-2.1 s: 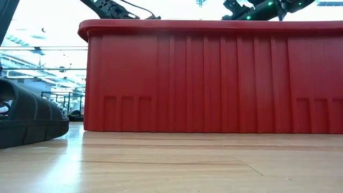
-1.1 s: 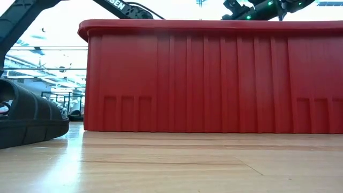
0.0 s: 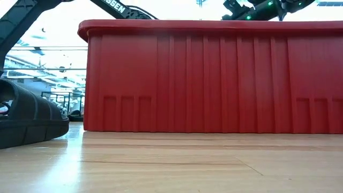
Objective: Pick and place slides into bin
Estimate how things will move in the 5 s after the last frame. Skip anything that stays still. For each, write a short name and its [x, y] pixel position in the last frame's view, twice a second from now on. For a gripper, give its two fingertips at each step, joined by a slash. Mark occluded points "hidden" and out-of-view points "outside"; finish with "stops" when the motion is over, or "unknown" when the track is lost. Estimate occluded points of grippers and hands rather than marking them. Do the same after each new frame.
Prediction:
left gripper: [153, 103]/[140, 103] [154, 96]/[141, 96] [154, 95]/[141, 95] [155, 93]/[142, 93] [155, 90]/[142, 90] [154, 90]/[141, 90] [153, 90]/[140, 90] [155, 92]/[142, 92] [153, 100]/[140, 100] [151, 103]/[138, 103] [150, 102]/[137, 102]

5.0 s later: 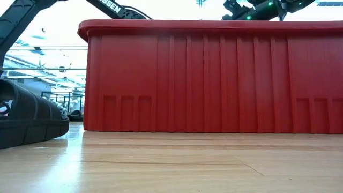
left gripper: [150, 103]/[137, 103] [153, 91]/[140, 91] [149, 68]/[134, 68] [135, 38]/[121, 38] outside outside outside [23, 35]/[0, 32] [24, 53]/[0, 51] [28, 86]/[0, 86] [36, 107]/[7, 107]
right gripper: [206, 33]/[210, 35] [206, 33]/[210, 35] [206, 33]/[210, 35] [204, 30]/[208, 32] [201, 15]/[203, 18] [198, 4]/[200, 6] outside outside outside outside outside

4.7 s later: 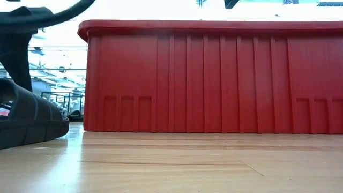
black slide sandal: [24, 116] [24, 114] [23, 92] [24, 60] [35, 26] [60, 1] [100, 0] [118, 1] [132, 9] [131, 24] hidden
left gripper: [29, 102]/[0, 103] [37, 108]/[14, 108] [34, 83]/[24, 84] [36, 45]/[27, 46] [48, 10]/[40, 11] outside outside outside [132, 4]/[126, 4] [132, 23]/[127, 23] [133, 46]/[128, 46]
right gripper: outside outside outside outside outside outside outside [207, 4]/[208, 6] [209, 16]/[210, 18] [210, 25]/[212, 27] [210, 28]/[213, 30]

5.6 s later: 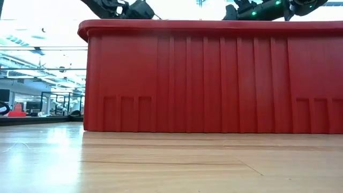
left gripper: [135, 72]/[130, 72] [135, 88]/[129, 88] [133, 100]/[127, 100] [130, 104]/[125, 104] [130, 105]/[123, 105] [134, 98]/[125, 98] [135, 93]/[125, 93] [137, 89]/[124, 89] [135, 82]/[121, 82] [133, 73]/[118, 73] [130, 65]/[115, 65]
right gripper: [210, 31]/[213, 33] [210, 31]/[213, 33] [210, 31]/[213, 33] [210, 31]/[213, 33] [210, 31]/[213, 33] [210, 31]/[213, 33] [210, 32]/[214, 34] [211, 32]/[214, 35] [211, 34]/[214, 36] [210, 36]/[214, 38] [210, 38]/[213, 40]

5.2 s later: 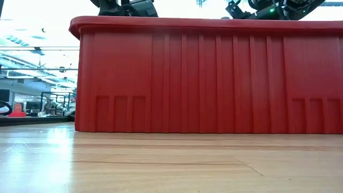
left gripper: [129, 62]/[114, 62] [129, 47]/[115, 48] [131, 30]/[116, 31] [125, 11]/[114, 11] [122, 1]/[113, 0] outside outside [71, 0]/[75, 5] [69, 0]/[73, 8] [68, 5]/[72, 16] [69, 9]/[74, 21]
right gripper: [210, 39]/[213, 41] [209, 31]/[212, 33] [208, 21]/[210, 23] [209, 8]/[211, 10] [210, 1]/[212, 3] outside outside outside [297, 1]/[300, 4] [297, 4]/[301, 7] [297, 7]/[301, 11]

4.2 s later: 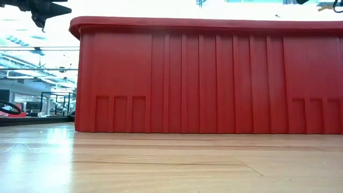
left gripper: [68, 0]/[72, 11] [68, 8]/[73, 20] [70, 10]/[75, 23] [72, 11]/[77, 23] [73, 9]/[79, 20] [77, 18]/[80, 32] [79, 20]/[82, 34] [81, 33]/[85, 41] [83, 37]/[85, 45] [84, 41]/[86, 49] [85, 42]/[86, 49]
right gripper: [297, 1]/[300, 4] [297, 6]/[302, 10] [296, 8]/[300, 12] [295, 10]/[299, 13] [294, 11]/[298, 15] [294, 11]/[297, 15] [291, 15]/[295, 19] [287, 23]/[291, 25] [285, 25]/[290, 28] [284, 27]/[289, 31] [284, 28]/[288, 31]

